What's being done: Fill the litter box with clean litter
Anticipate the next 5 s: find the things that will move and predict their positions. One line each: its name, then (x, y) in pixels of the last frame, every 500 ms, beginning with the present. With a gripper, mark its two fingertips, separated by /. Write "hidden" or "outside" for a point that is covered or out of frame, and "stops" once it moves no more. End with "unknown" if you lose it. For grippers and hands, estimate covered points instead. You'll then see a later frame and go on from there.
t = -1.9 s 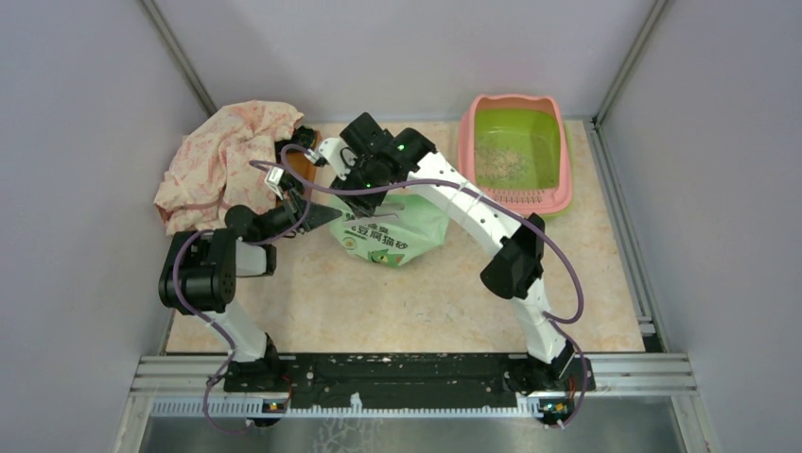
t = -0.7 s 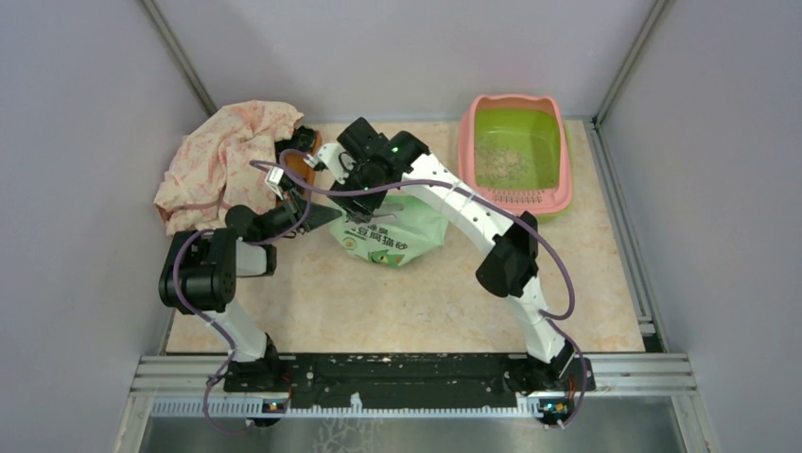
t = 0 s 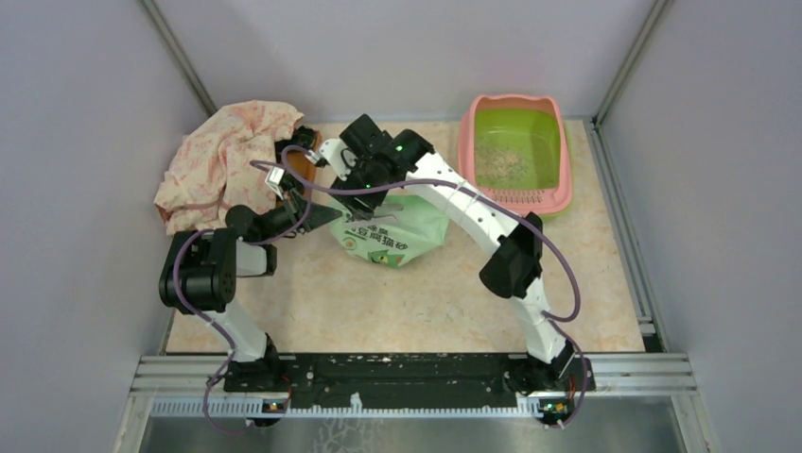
robot's right gripper: (358, 218)/(368, 199) (359, 216)/(368, 199) (359, 216)/(367, 203) (359, 217)/(365, 205) (359, 217)/(364, 207) (361, 219)/(365, 211) stops

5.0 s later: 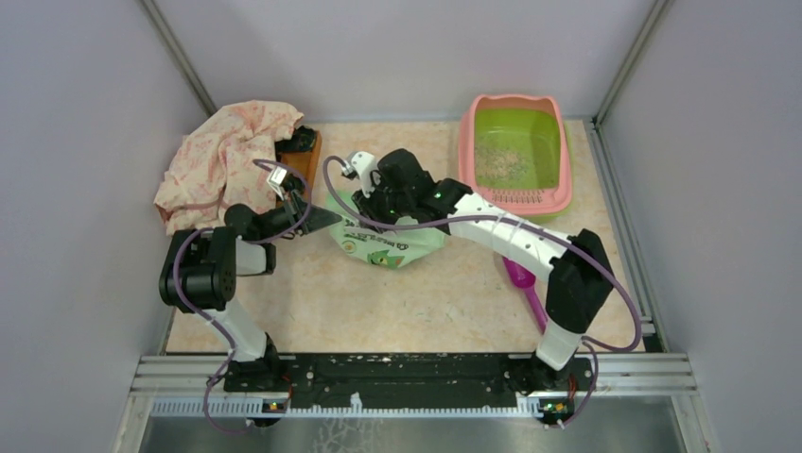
robot's right gripper: (363, 223)/(367, 217) (362, 221)/(367, 216) (360, 218)/(366, 213) (360, 218)/(365, 213) (358, 216)/(363, 211) (356, 214)/(362, 209) (355, 213)/(361, 208) (351, 214)/(359, 206) (366, 221)/(383, 199) (378, 230)/(379, 228) (389, 219)/(389, 218)

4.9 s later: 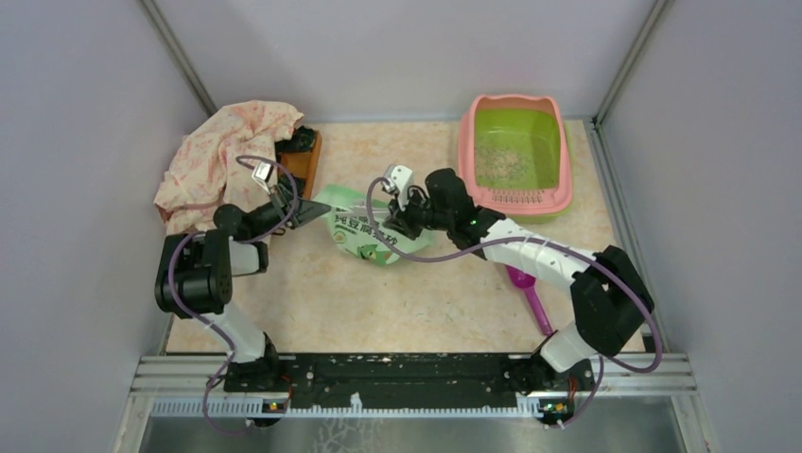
robot's left gripper: (329, 205)/(329, 205) (346, 217)/(346, 217) (346, 218)/(346, 218) (344, 217)/(344, 217) (346, 221)/(346, 221) (346, 222)/(346, 222) (352, 224)/(352, 224) stops
robot's right gripper: (385, 221)/(386, 220) (396, 212)/(396, 211) (390, 222)/(390, 221) (385, 222)/(386, 221) (390, 238)/(399, 218) (369, 219)/(372, 194) (358, 240)/(357, 220) (369, 234)/(369, 209) (371, 225)/(372, 199) (373, 232)/(375, 212) (372, 229)/(372, 222)

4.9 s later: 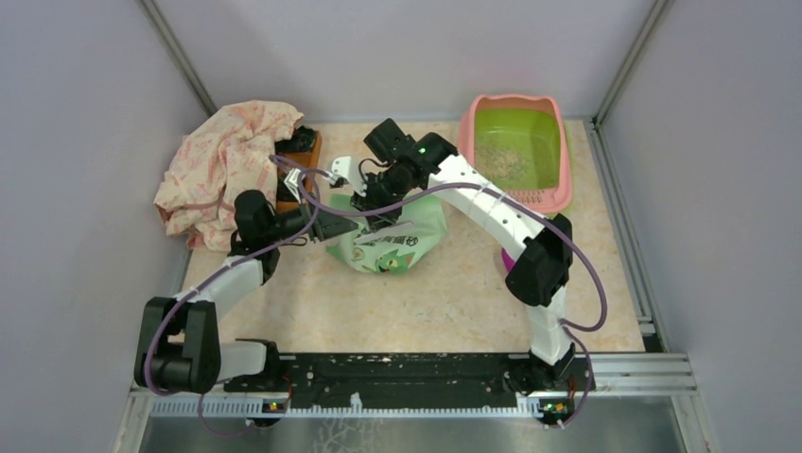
robot's left gripper: (358, 224)/(358, 224) (358, 225)/(358, 225) (358, 225)/(358, 225) (354, 225)/(354, 225) (347, 219)/(347, 219) (341, 220)/(341, 220) (337, 219)/(337, 219) (333, 218)/(333, 218) stops
robot's right gripper: (372, 229)/(373, 222) (375, 230)/(375, 223) (374, 233)/(375, 225) (369, 229)/(370, 222) (369, 232)/(370, 225) (368, 234)/(370, 227) (370, 234)/(372, 227) (368, 230)/(370, 223) (360, 227)/(363, 220) (352, 226)/(355, 219) (351, 227)/(353, 220)

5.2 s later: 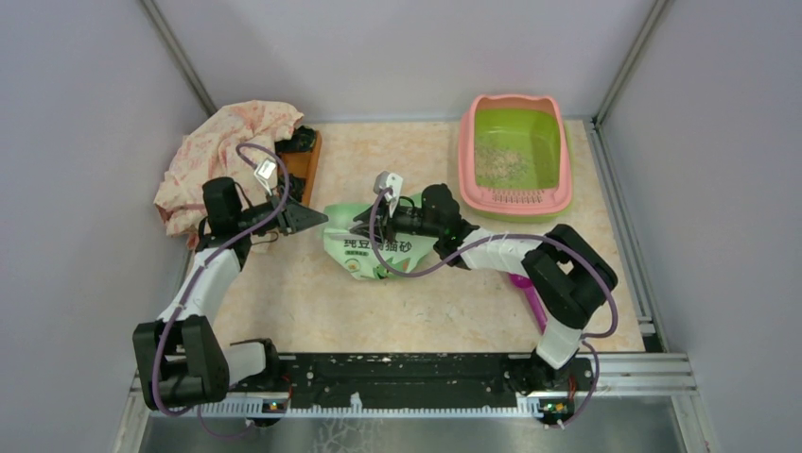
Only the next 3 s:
robot's left gripper: (327, 216)/(327, 216) (326, 216)/(326, 216) (326, 216)/(326, 216) (326, 215)/(326, 215) (321, 215)/(329, 212) (289, 210)/(312, 205) (278, 228)/(303, 218)
robot's right gripper: (350, 227)/(352, 220) (349, 227)/(351, 220) (348, 234)/(355, 210) (358, 228)/(367, 193) (384, 216)/(408, 188) (437, 222)/(473, 213) (453, 227)/(490, 224)

